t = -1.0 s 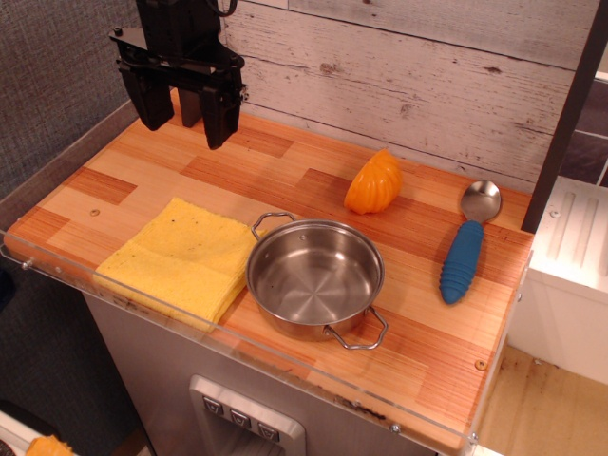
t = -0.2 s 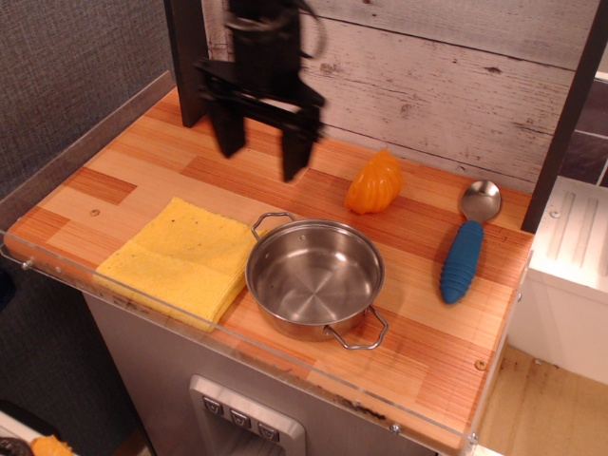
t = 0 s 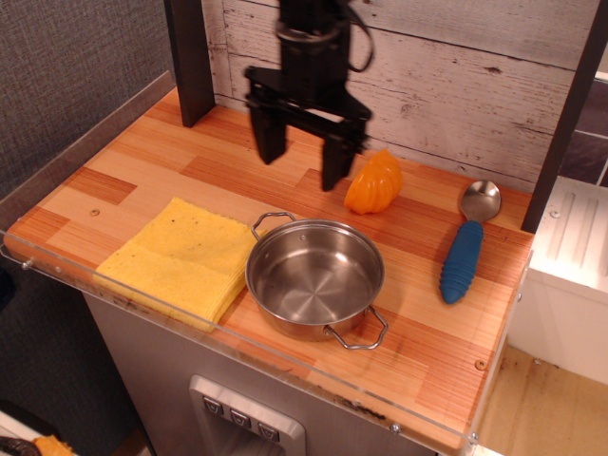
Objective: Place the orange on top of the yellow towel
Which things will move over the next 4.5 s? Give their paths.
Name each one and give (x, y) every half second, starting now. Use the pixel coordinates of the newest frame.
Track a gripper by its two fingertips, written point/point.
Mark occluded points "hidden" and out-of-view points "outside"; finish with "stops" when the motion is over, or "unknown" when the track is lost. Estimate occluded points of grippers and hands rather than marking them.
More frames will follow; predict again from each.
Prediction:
orange ridged toy: (374, 183) (374, 183) (372, 183) (348, 145) (303, 139) (227, 181) (151, 222) (161, 253) stops
black robot gripper: (271, 161)/(332, 187) (325, 154)/(385, 178) (338, 172)/(396, 197) (325, 145)/(372, 162) (288, 145)/(328, 159) (213, 186)/(254, 203) (139, 228)/(181, 247) (132, 228)/(182, 252) (105, 162)/(166, 186) (70, 92)/(133, 111)

